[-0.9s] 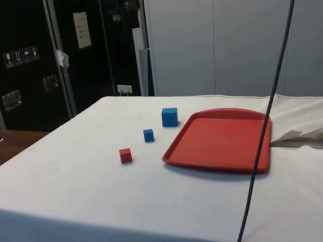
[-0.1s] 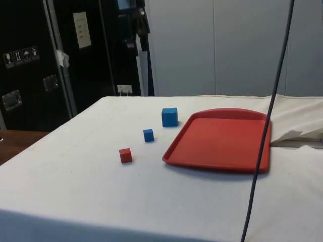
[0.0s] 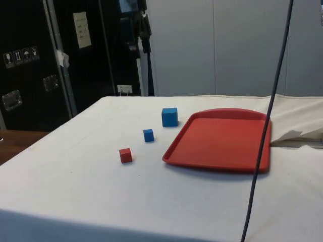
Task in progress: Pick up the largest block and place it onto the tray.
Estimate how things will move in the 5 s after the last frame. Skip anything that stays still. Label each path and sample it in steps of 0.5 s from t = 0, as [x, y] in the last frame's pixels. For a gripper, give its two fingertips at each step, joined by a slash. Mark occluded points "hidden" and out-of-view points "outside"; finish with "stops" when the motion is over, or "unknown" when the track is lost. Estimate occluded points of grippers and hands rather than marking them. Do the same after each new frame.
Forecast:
large blue block: [170, 117] [170, 117] [170, 117] [170, 117] [170, 117] [170, 117] [170, 117] [169, 114] [169, 107] [171, 104] [179, 105]
robot gripper: [136, 58]/[147, 52] [146, 72]/[155, 65] [153, 85]/[161, 77] [158, 95]/[165, 87] [162, 106]/[169, 97] [165, 115]/[171, 105] [168, 119]/[172, 111] [168, 117]/[171, 109] [168, 109]/[171, 102] [171, 107]/[174, 99] [179, 109]/[182, 100]

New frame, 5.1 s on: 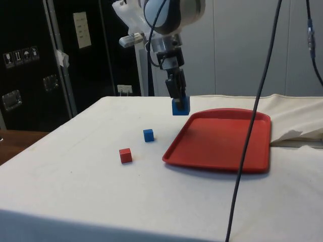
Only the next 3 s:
large blue block: [181, 106] [190, 107] [199, 112] [207, 118] [215, 124] [217, 126] [217, 127]
robot gripper: [181, 109]/[184, 101] [190, 110]/[193, 102] [199, 116]/[201, 107] [207, 123]/[209, 113] [216, 129]/[217, 119] [214, 129]/[217, 117] [211, 127]/[214, 113]

